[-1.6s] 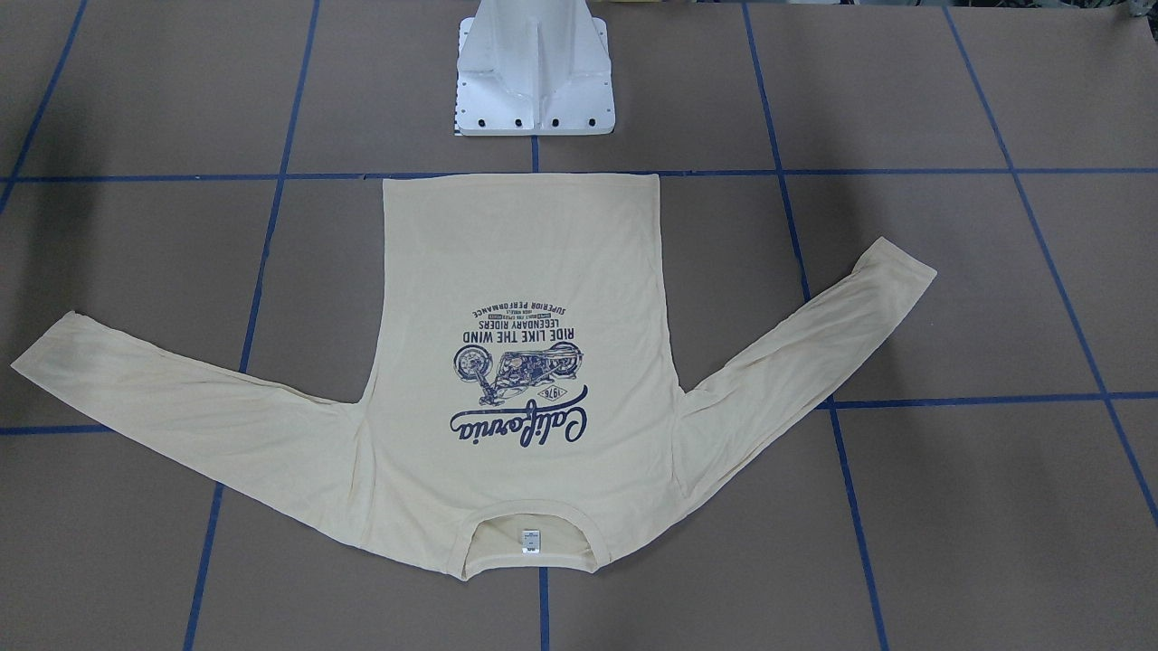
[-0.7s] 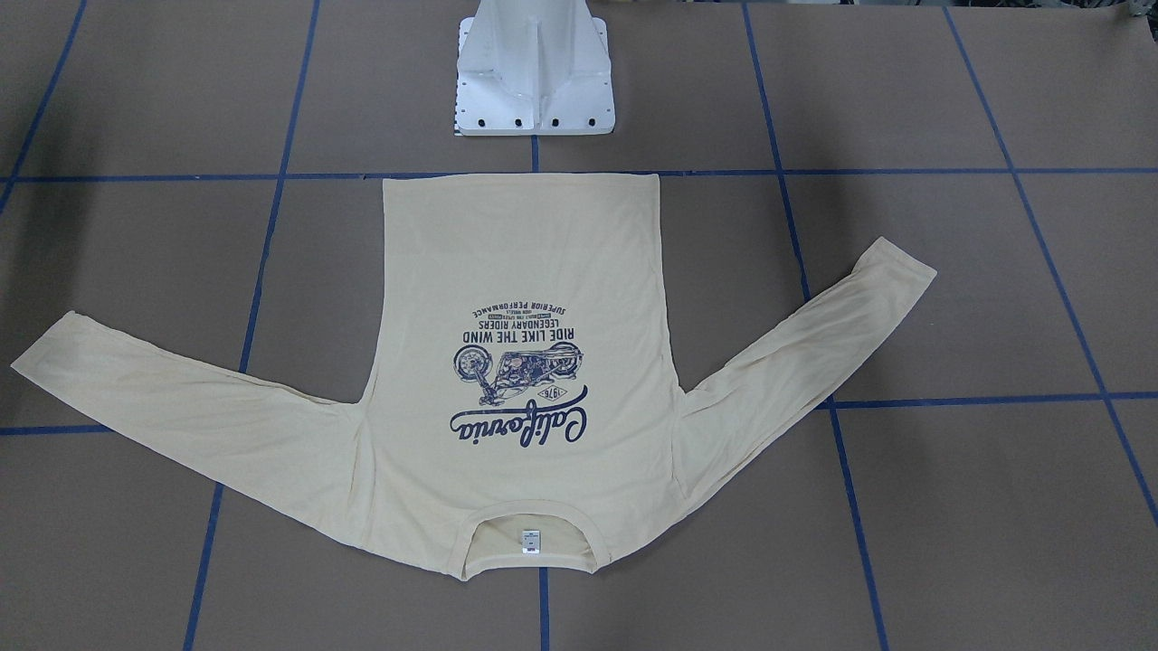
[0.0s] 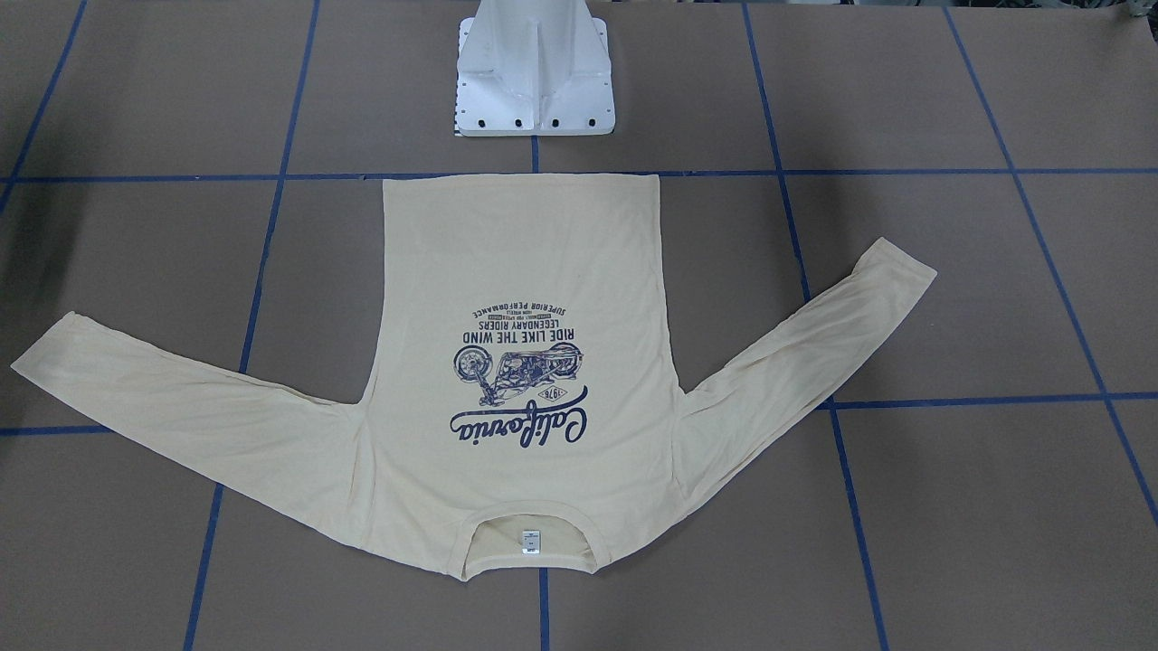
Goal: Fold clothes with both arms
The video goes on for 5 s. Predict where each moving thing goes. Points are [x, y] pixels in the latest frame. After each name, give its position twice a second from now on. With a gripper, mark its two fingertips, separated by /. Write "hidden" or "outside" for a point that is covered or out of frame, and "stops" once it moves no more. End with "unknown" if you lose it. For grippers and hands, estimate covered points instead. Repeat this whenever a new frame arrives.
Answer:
robot's right gripper: outside [14, 360]/outside [38, 371]/outside [38, 369]/outside [36, 368]/outside [35, 367]/outside [34, 366]/outside [22, 367]/[15, 366] [32, 362]/[32, 362] [39, 364]/[39, 364] [171, 385]/[171, 385]

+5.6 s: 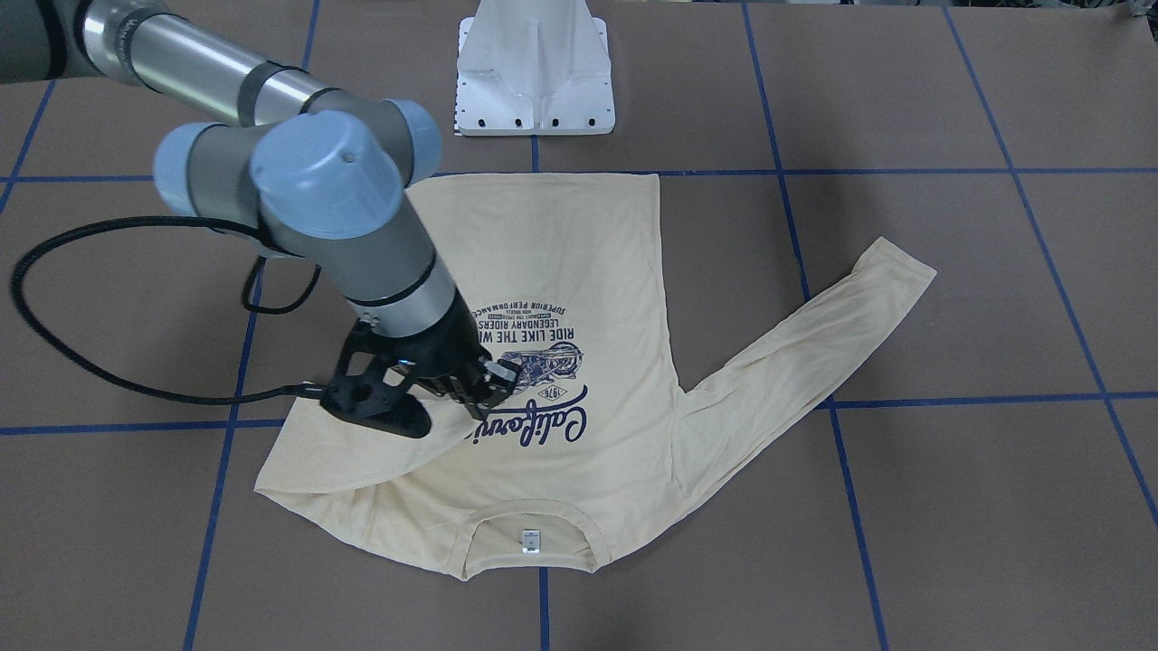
robot's left gripper: outside outside outside outside [1152, 241]/[1098, 211] [1067, 257]/[1015, 239] [988, 267]/[939, 254] [956, 280]/[919, 272] [945, 282]/[916, 276] stops
robot's right gripper: [477, 413]/[477, 413] [632, 384]/[632, 384] [676, 375]/[676, 375] [715, 402]/[712, 402] [769, 400]/[709, 396] [693, 397]/[611, 388] [467, 426]/[395, 411] [370, 417]/[299, 407] stops

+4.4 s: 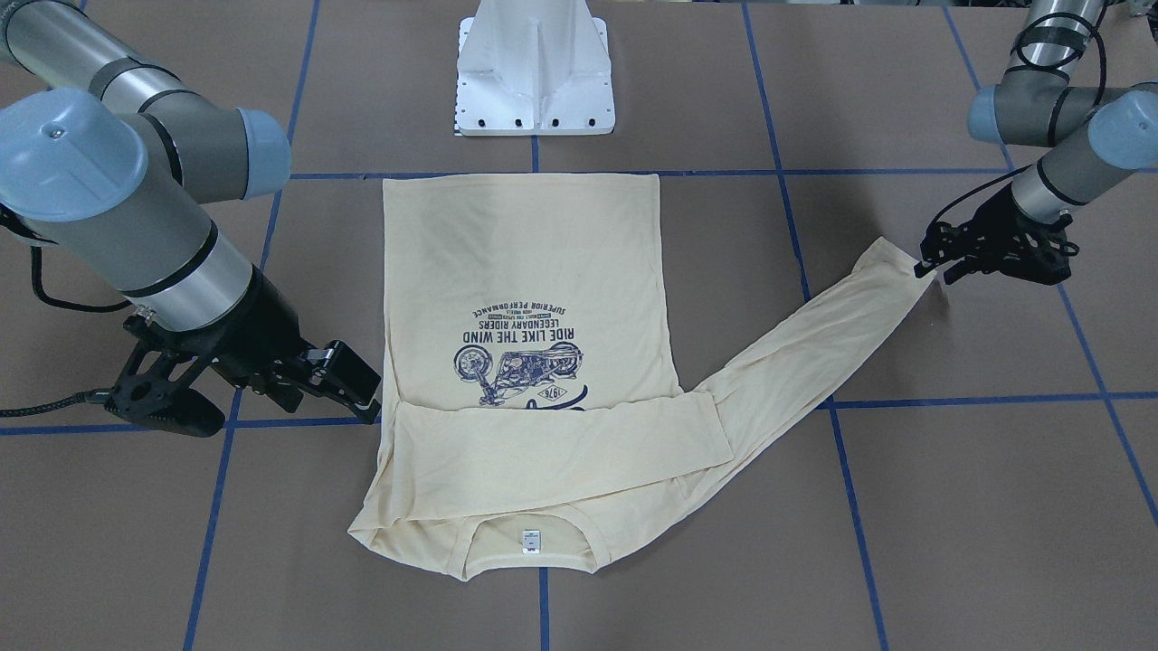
cream long-sleeve shirt: [555, 373] [555, 373] [555, 373] [555, 373] [554, 374] [551, 375] [543, 376] [536, 376] stops
robot's left gripper: [942, 282]/[915, 275] [941, 280]/[914, 274] [941, 277]/[914, 271] [934, 276]/[916, 272] [918, 268]/[918, 268] [864, 262]/[864, 262] [729, 321]/[729, 321] [548, 346]/[547, 346] [441, 371]/[440, 371] [412, 374]/[412, 374] [396, 360]/[396, 360]
robot's right gripper: [373, 416]/[302, 406] [376, 415]/[305, 405] [378, 414]/[307, 404] [379, 413]/[307, 403] [378, 412]/[307, 403] [319, 429]/[250, 416] [178, 450]/[109, 438] [103, 452]/[32, 441] stops

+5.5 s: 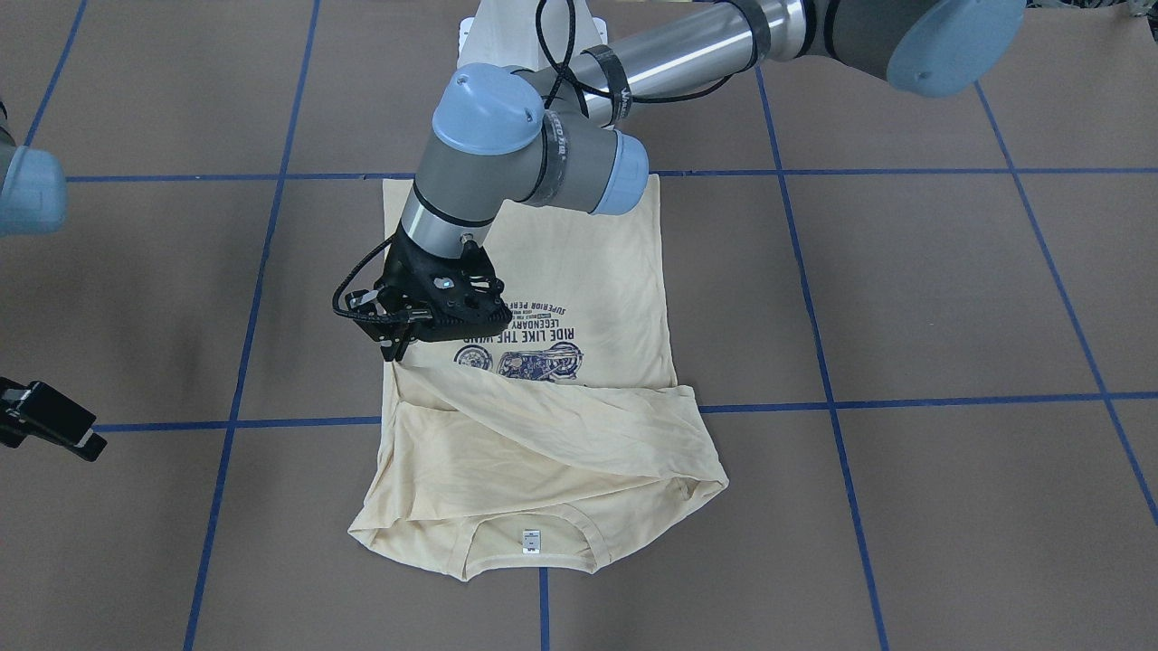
robot's left gripper: [389, 358]/[386, 358] [380, 358]/[355, 362] [426, 333]/[385, 335] [546, 311]/[508, 305] [673, 263]/[637, 251] [703, 242]/[665, 229] [711, 240]/[670, 226] stops
robot's right gripper: [98, 452]/[27, 441] [101, 449]/[31, 437] [204, 380]/[144, 364] [302, 276]/[251, 260] [361, 216]/[320, 199] [389, 187]/[356, 169] [411, 189]/[380, 173] [404, 193]/[376, 178] stops

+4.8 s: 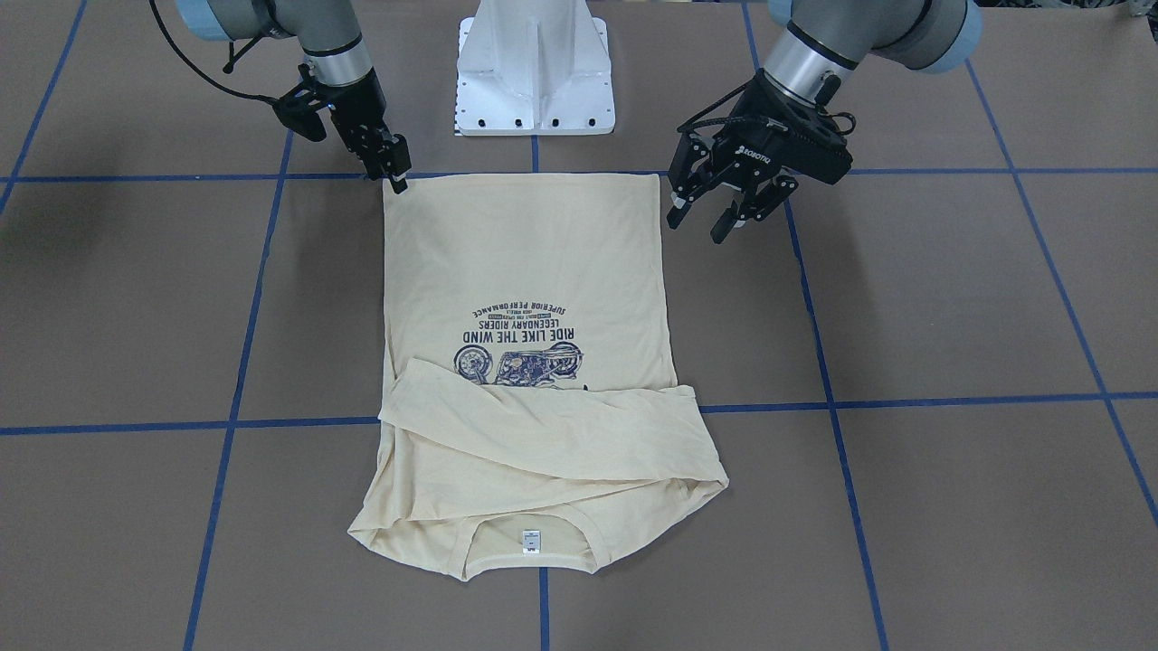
robot's left gripper: [712, 242]/[671, 228] [715, 245]/[674, 232] [714, 245]/[674, 233] [708, 213]/[675, 213] [676, 179]/[647, 182] [670, 175]/[646, 178] [670, 177]/[646, 180] [667, 180]/[645, 183] stops
robot's right gripper: [401, 192]/[379, 180] [390, 188]/[387, 186] [391, 183]/[390, 183] [392, 172]/[391, 171] stops

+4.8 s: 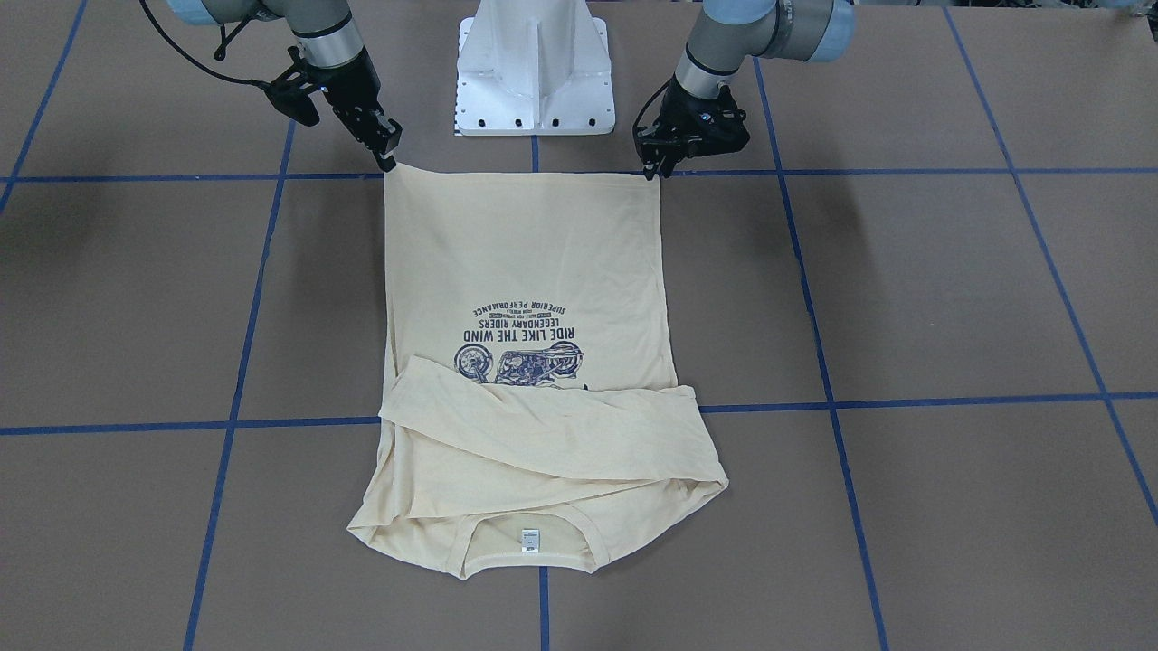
cream long-sleeve shirt: [530, 376] [529, 370] [528, 364] [527, 349] [527, 317] [527, 329] [527, 353] [528, 381] [528, 392] stops
robot's left gripper: [661, 177]/[644, 179] [652, 177]/[652, 177] [650, 168]/[649, 168] [650, 131]/[650, 131] [645, 88]/[645, 88] [660, 133]/[660, 133] [697, 250]/[697, 250] [714, 326]/[714, 326] [716, 383]/[716, 383] [720, 425]/[719, 426] [725, 443]/[718, 444]
robot's right gripper: [390, 170]/[389, 170] [389, 170]/[389, 170] [386, 169]/[385, 168] [385, 140]/[385, 140] [387, 110]/[387, 109] [370, 171]/[369, 171] [332, 253]/[331, 252] [302, 339]/[300, 339] [328, 416]/[327, 415] [336, 452]/[335, 452] [346, 467]/[334, 457]

